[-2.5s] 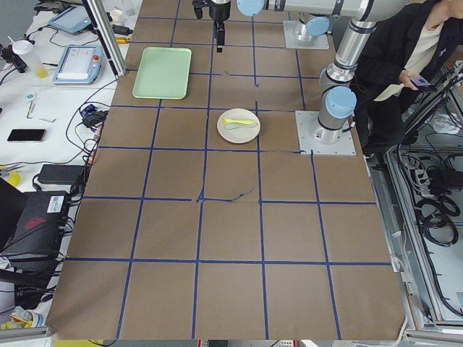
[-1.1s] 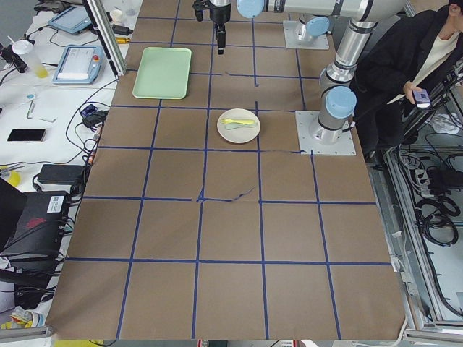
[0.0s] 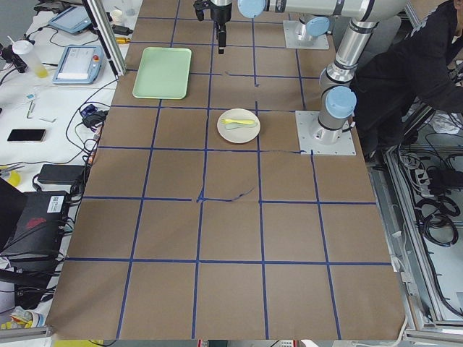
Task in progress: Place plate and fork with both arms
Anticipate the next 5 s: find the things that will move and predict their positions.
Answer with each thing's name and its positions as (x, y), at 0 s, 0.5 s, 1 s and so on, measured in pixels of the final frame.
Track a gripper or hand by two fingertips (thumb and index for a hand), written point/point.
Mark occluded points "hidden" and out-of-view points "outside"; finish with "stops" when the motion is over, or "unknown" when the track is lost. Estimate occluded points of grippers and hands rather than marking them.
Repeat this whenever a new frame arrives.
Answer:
white round plate: (239, 126) (239, 126) (239, 126) (239, 126) (239, 126) (239, 126) (238, 126) (235, 124) (221, 111) (207, 94) hidden
yellow plastic fork: (238, 121) (238, 121) (238, 121) (238, 121) (238, 121) (238, 121) (238, 121) (237, 121) hidden (207, 89) hidden
robot's left gripper: (221, 54)/(219, 41) (220, 57)/(218, 44) (220, 80)/(218, 67) (226, 121)/(225, 106) (238, 141)/(236, 129) (240, 145)/(239, 135) (242, 145)/(241, 139) (240, 143)/(240, 142) (226, 129)/(226, 128) (209, 110)/(209, 109) (187, 96)/(187, 95)

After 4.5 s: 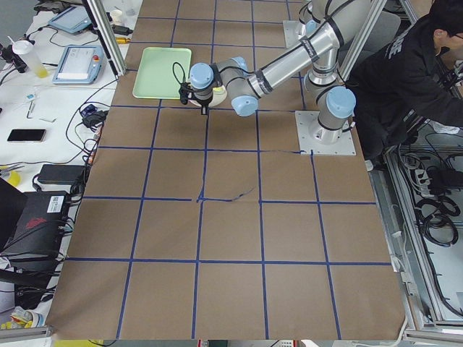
white round plate: (206, 93) hidden hidden hidden hidden (158, 69) stops
yellow plastic fork: (207, 89) hidden hidden hidden hidden hidden (160, 67) stops
robot's left gripper: (208, 109)/(208, 108) (186, 95)/(186, 95) (168, 88)/(168, 88) (158, 85)/(159, 84) (158, 84)/(158, 83) (156, 86)/(157, 76) (167, 80)/(168, 65) (196, 62)/(195, 47) (219, 57)/(215, 43) stops

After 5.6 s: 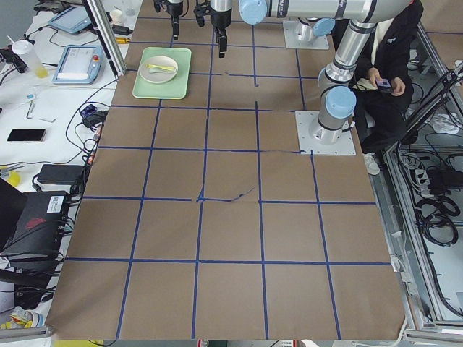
hand on the left: (381, 80)/(377, 87) (372, 82)/(369, 90) (364, 85)/(362, 93) (366, 76)/(365, 84) (378, 56)/(377, 65) (389, 37)/(389, 46) (389, 38)/(391, 46) stops
hand on the right: (392, 85)/(392, 93) (388, 82)/(390, 89) (385, 79)/(387, 86) (386, 70)/(386, 76) (392, 56)/(387, 62) (397, 42)/(387, 49) stops
robot's right gripper: (178, 38)/(178, 28) (165, 59)/(165, 50) (165, 69)/(166, 62) (166, 69)/(166, 63) (167, 70)/(167, 65) (168, 71)/(168, 67) (168, 69)/(168, 67) (166, 62)/(166, 60) (167, 63)/(167, 62) (167, 67)/(167, 64) (167, 68)/(167, 63)

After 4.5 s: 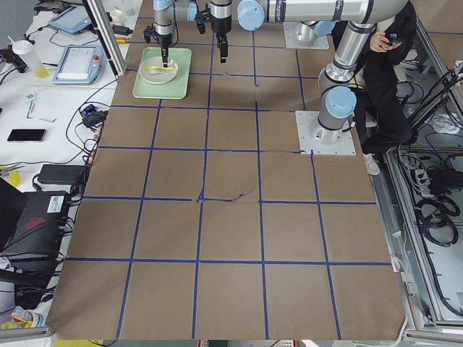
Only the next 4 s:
yellow plastic fork: (159, 67) (159, 67) (159, 67) (157, 65) (156, 56) (159, 53) (165, 56) stops
robot's right gripper: (167, 67)/(167, 64) (167, 68)/(167, 63) (168, 69)/(168, 65) (167, 67)/(167, 66) (165, 59)/(165, 58) (170, 57)/(170, 56) (175, 57)/(175, 55) (175, 48)/(175, 40) (190, 18)/(190, 7)

